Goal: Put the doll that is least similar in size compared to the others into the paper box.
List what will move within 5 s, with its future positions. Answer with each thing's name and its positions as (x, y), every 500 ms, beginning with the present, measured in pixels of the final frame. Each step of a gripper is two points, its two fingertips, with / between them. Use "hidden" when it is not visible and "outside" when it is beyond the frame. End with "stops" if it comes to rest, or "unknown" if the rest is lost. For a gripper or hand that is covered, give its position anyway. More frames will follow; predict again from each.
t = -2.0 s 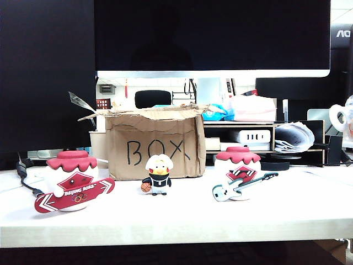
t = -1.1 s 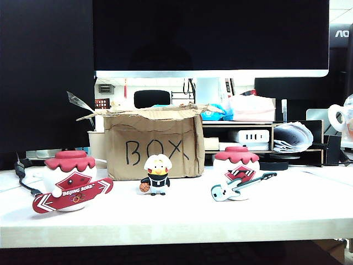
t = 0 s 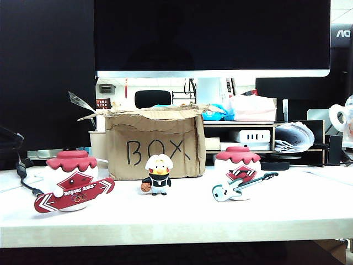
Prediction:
small chick doll with basketball: (158, 175) (158, 175) (158, 175) (158, 175) (158, 175) (157, 175) (155, 176) (152, 162) (133, 127) (141, 69) (158, 61)
robot's right gripper: outside (344, 70)/(345, 72) (293, 101)/(294, 102) (165, 127)/(170, 129) (123, 141)/(166, 143) (126, 169)/(169, 166) (140, 179)/(161, 177) (140, 170)/(160, 169) (118, 129)/(141, 131) (125, 68)/(147, 74) (145, 57)/(161, 61)

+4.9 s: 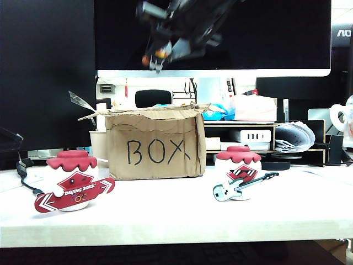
small chick doll with basketball: (159, 56) (150, 99) hidden hidden hidden hidden hidden hidden hidden hidden hidden
robot's left gripper: (25, 144)/(25, 144) (25, 144)/(25, 144) (25, 144)/(25, 144) (24, 134)/(24, 134) outside outside outside outside outside outside outside
robot's right gripper: (147, 52)/(163, 57) (137, 82)/(161, 86) (153, 76)/(154, 76) (171, 29)/(172, 29) outside outside outside outside outside outside outside

